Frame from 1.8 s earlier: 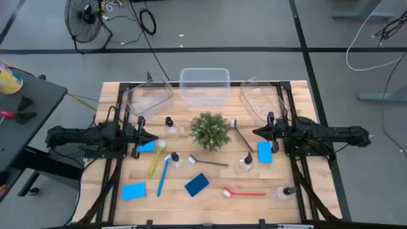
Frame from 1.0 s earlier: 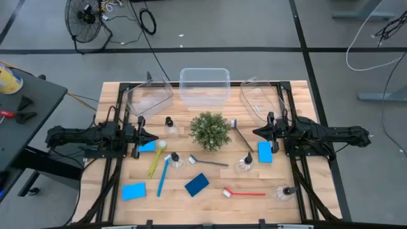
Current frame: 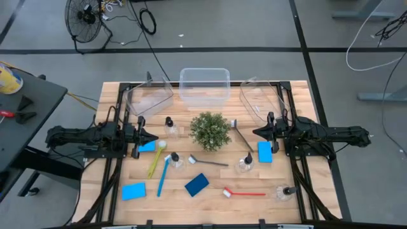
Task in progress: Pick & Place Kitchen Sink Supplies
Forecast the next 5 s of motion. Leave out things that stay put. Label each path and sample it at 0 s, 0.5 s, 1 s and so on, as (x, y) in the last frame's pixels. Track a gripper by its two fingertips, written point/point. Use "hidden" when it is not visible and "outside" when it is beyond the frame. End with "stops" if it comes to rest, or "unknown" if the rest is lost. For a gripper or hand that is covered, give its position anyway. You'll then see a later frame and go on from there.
robot's left gripper: (159, 138)/(159, 138) (159, 138)/(159, 138) (159, 132)/(159, 132) (155, 126)/(155, 126) (145, 119)/(145, 119) (140, 111)/(140, 111) (140, 108)/(140, 108) (150, 112)/(150, 112) (164, 117)/(164, 118) (169, 115)/(170, 123) (162, 103)/(165, 114)
robot's right gripper: (253, 132)/(253, 132) (253, 132)/(253, 132) (253, 132)/(253, 132) (253, 132)/(253, 132) (256, 127)/(256, 127) (269, 111)/(268, 111) (270, 105)/(270, 105) (261, 107)/(261, 107) (254, 111)/(254, 111) (254, 111)/(254, 111) (251, 112)/(251, 112)

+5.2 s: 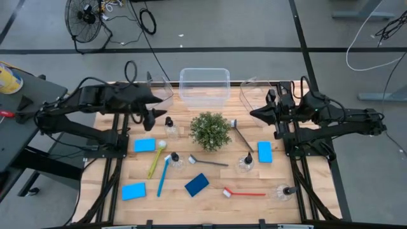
clear soap dispenser with black pump: (171, 127) (171, 127) (171, 127) (171, 127) (171, 127) (171, 127) (171, 127) (169, 121) (160, 98) (154, 85) (150, 78)
robot's left gripper: (163, 101)/(168, 111) (173, 110)/(177, 120) (174, 107)/(179, 116) (163, 110)/(171, 116) (164, 114)/(173, 119) (163, 118)/(171, 123) (166, 119)/(169, 121) (165, 115)/(168, 117) (152, 85)/(156, 87) (145, 69)/(147, 70) (146, 65)/(147, 65)
robot's right gripper: (249, 113)/(249, 113) (248, 115)/(248, 115) (248, 117)/(248, 117) (247, 118)/(246, 118) (246, 119)/(246, 118) (245, 118)/(245, 118) (243, 120)/(243, 119) stops

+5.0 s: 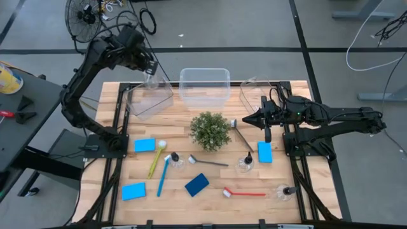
clear soap dispenser with black pump: (150, 78) (154, 77) (155, 76) (155, 79) (155, 83) (150, 87) (140, 90) (132, 94) (132, 96) stops
robot's left gripper: (146, 65)/(147, 65) (154, 67)/(155, 67) (155, 65)/(157, 66) (158, 70)/(159, 71) (156, 74)/(157, 74) (147, 74)/(149, 75) (137, 77)/(138, 77) (131, 83)/(132, 83) (131, 86)/(132, 87) (133, 90)/(134, 90) (130, 88)/(132, 88)

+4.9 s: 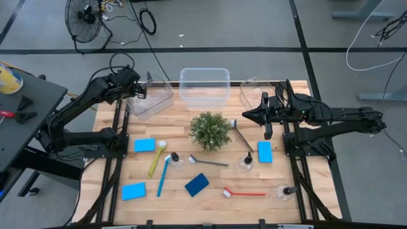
robot's left gripper: (130, 88)/(132, 88) (130, 88)/(131, 88) (128, 87)/(130, 88) (127, 88)/(129, 88) (127, 90)/(129, 90) (125, 90)/(131, 91) (132, 87)/(139, 89) (152, 99)/(156, 103) (166, 116)/(166, 122) (168, 132)/(165, 140) (176, 144)/(172, 151)

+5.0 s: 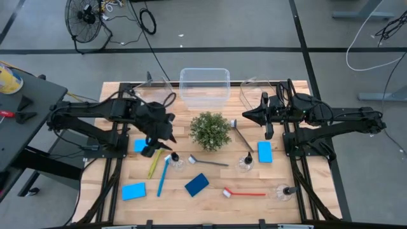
clear soap dispenser with black pump: (177, 162) (177, 162) (177, 162) (177, 162) (177, 162) (177, 162) (177, 155) (179, 137) (180, 120) (169, 95) (158, 79)
robot's left gripper: (176, 144)/(172, 151) (175, 151)/(169, 159) (180, 152)/(171, 163) (180, 153)/(173, 162) (178, 154)/(174, 160) (177, 155)/(173, 159) (178, 154)/(175, 158) (176, 139)/(173, 144) (174, 111)/(173, 116) (166, 87)/(167, 92) (154, 70)/(156, 74)

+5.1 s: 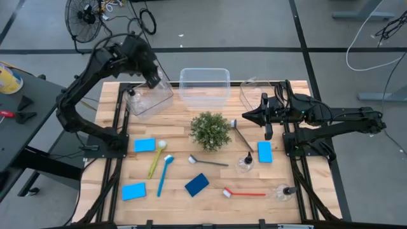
clear soap dispenser with black pump: (156, 76) (156, 80) (156, 83) (156, 87) stops
robot's left gripper: (153, 67)/(156, 71) (152, 68)/(155, 70) (153, 73)/(156, 75) (153, 73)/(157, 75) (153, 73)/(157, 76) (152, 72)/(157, 75) (150, 67)/(159, 72) (167, 74)/(173, 80) (186, 99)/(188, 109) (191, 117)/(191, 129) (191, 121)/(191, 133)
robot's right gripper: (242, 116)/(242, 115) (242, 115)/(242, 115) (242, 115)/(242, 115) (242, 115)/(242, 115) (242, 115)/(242, 115) (242, 115)/(242, 115) (242, 115)/(242, 115) (242, 116)/(242, 116) (242, 119)/(242, 118) (244, 131)/(243, 126) (246, 143)/(243, 136)

